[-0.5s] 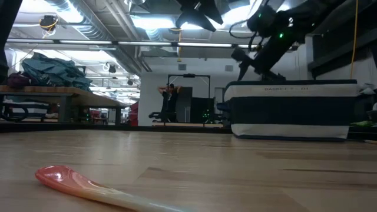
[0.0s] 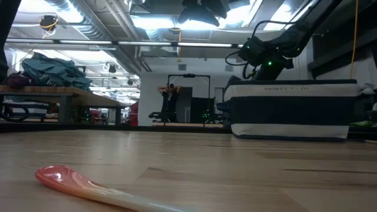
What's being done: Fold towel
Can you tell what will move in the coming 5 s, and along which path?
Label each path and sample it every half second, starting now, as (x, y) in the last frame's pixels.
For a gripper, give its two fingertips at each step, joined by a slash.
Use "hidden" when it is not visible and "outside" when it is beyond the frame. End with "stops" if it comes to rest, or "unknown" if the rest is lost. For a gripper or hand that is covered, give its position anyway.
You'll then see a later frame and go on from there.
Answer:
robot's left gripper: (219, 25)/(226, 18) (220, 23)/(227, 16) (219, 22)/(224, 17) outside outside (125, 37)/(123, 28) (117, 59)/(115, 52) (116, 65)/(113, 60) (116, 68)/(113, 63) (113, 79)/(109, 75) (94, 115)/(89, 115)
robot's right gripper: (236, 109)/(246, 115) (223, 67)/(230, 77) (226, 18)/(229, 30) outside outside outside/(313, 11) (272, 43)/(272, 58) (269, 74)/(272, 89) (289, 1)/(281, 22) (277, 49)/(275, 69) (286, 94)/(289, 111)

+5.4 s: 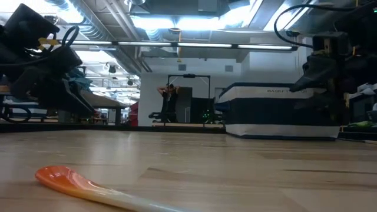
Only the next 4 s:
robot's left gripper: (93, 115)/(88, 116) (103, 71)/(99, 66) (101, 51)/(97, 44) stops
robot's right gripper: (287, 95)/(290, 112) (296, 56)/(295, 76) (310, 15)/(303, 36) (309, 39)/(304, 61) (309, 40)/(304, 61) (309, 40)/(304, 61) (314, 40)/(304, 60) stops

